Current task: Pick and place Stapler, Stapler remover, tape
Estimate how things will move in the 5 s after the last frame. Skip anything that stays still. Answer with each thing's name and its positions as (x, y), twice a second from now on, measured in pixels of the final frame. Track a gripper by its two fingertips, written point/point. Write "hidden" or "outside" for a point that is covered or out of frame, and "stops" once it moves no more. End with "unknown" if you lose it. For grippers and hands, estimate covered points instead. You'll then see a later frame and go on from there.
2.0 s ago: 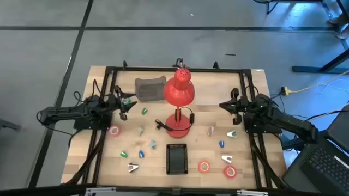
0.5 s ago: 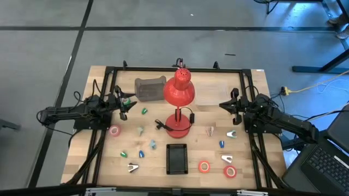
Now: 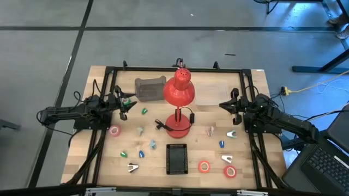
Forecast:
small yellow stapler: hidden hidden hidden (231, 114) hidden hidden hidden hidden hidden hidden (197, 130)
robot's left gripper: (136, 95)/(138, 102) (136, 95)/(138, 102) (135, 93)/(137, 99) (132, 89)/(134, 96) (133, 90)/(134, 96) (134, 91)/(135, 97) stops
robot's right gripper: (219, 106)/(219, 104) (221, 104)/(220, 103) (229, 100)/(229, 98) (217, 106)/(216, 105) (232, 104)/(233, 103) (233, 110)/(234, 109) (230, 112)/(234, 110) (229, 113)/(233, 112) (230, 112)/(233, 111) (225, 111)/(227, 110) (197, 132)/(197, 130)

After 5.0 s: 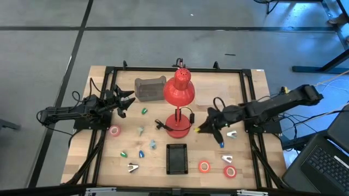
small yellow stapler: (197, 130) (182, 143) (177, 151) stops
gray translucent bin: (151, 89) (151, 89) (151, 89) (151, 89) (151, 89) (151, 89) (151, 89) (151, 89) (148, 89) (143, 90) (149, 94)
robot's left gripper: (135, 92)/(136, 98) (134, 90)/(136, 95) (135, 91)/(137, 96) (137, 95)/(138, 100) (136, 94)/(138, 99) (128, 92)/(133, 96) (124, 94)/(127, 98) (118, 93)/(122, 95) (121, 95)/(125, 97) (121, 98)/(124, 100) (122, 97)/(122, 98)
robot's right gripper: (197, 132)/(197, 130) (182, 144)/(182, 142) (179, 153)/(178, 150) (178, 158)/(176, 150) (181, 158)/(179, 149) (201, 139)/(203, 131) (203, 138)/(206, 130) stops

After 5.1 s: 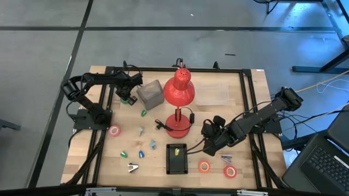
gray translucent bin: (151, 95) (151, 95) (151, 95) (153, 97) (158, 108) (151, 111) (151, 111) (148, 104) (146, 98) stops
small green stapler: (143, 113) (143, 113) (143, 113) (143, 113) (142, 114) (137, 118) stops
robot's left gripper: (122, 97)/(123, 98) (118, 97)/(121, 100) (121, 93)/(125, 97) (138, 91)/(140, 94) (138, 92)/(140, 97) (140, 93)/(142, 97) (147, 104)/(149, 109) (151, 90)/(153, 95) (146, 82)/(149, 86) (116, 87)/(121, 92) (119, 93)/(121, 99)
robot's right gripper: (203, 139)/(206, 131) (203, 139)/(206, 131) (203, 139)/(206, 131) (201, 138)/(203, 131) (201, 138)/(203, 131) (200, 138)/(203, 131) (198, 136)/(201, 129) stops

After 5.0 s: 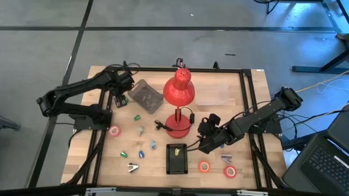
green tape roll: (123, 100) (123, 100) (123, 100) (123, 100) (123, 100) (123, 100) (126, 98) (135, 86) (146, 85) (150, 96) (156, 94)
robot's left gripper: (119, 93)/(121, 99) (119, 96)/(120, 102) (115, 95)/(117, 99) (116, 87)/(120, 88) (116, 97)/(120, 97) (117, 100)/(121, 100) (120, 101)/(121, 101) (119, 91)/(120, 91) (145, 87)/(146, 87) (146, 93)/(146, 93) (155, 91)/(156, 91)

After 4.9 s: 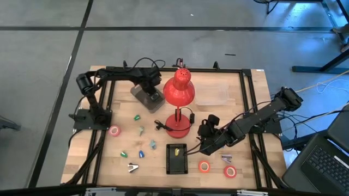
robot's left gripper: (154, 93)/(154, 94) (154, 90)/(155, 91) (147, 83)/(151, 87) (140, 94)/(142, 100) (143, 114)/(144, 120) (145, 115)/(146, 121) (145, 115)/(146, 121) (145, 115)/(146, 121) (145, 115)/(146, 121) (145, 115)/(146, 121) (145, 111)/(147, 117)
robot's right gripper: (197, 137)/(200, 129) (197, 137)/(200, 129) (198, 138)/(200, 130) (202, 142)/(205, 134) (217, 132)/(224, 127) (214, 129)/(221, 126) (209, 129)/(216, 127) (211, 128)/(214, 128) (211, 128)/(212, 128) (218, 121)/(218, 121) (222, 102)/(222, 102)

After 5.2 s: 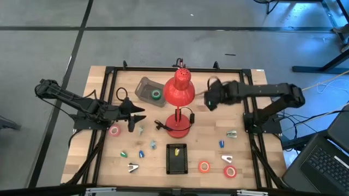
robot's right gripper: (218, 93)/(218, 93) (217, 79)/(217, 79) (214, 87)/(214, 87) (215, 90)/(216, 90) (212, 82)/(214, 81) (214, 100)/(215, 99) (215, 130)/(215, 130) (219, 141)/(219, 140) (225, 144)/(225, 144) (225, 149)/(229, 147) (220, 147)/(227, 144)

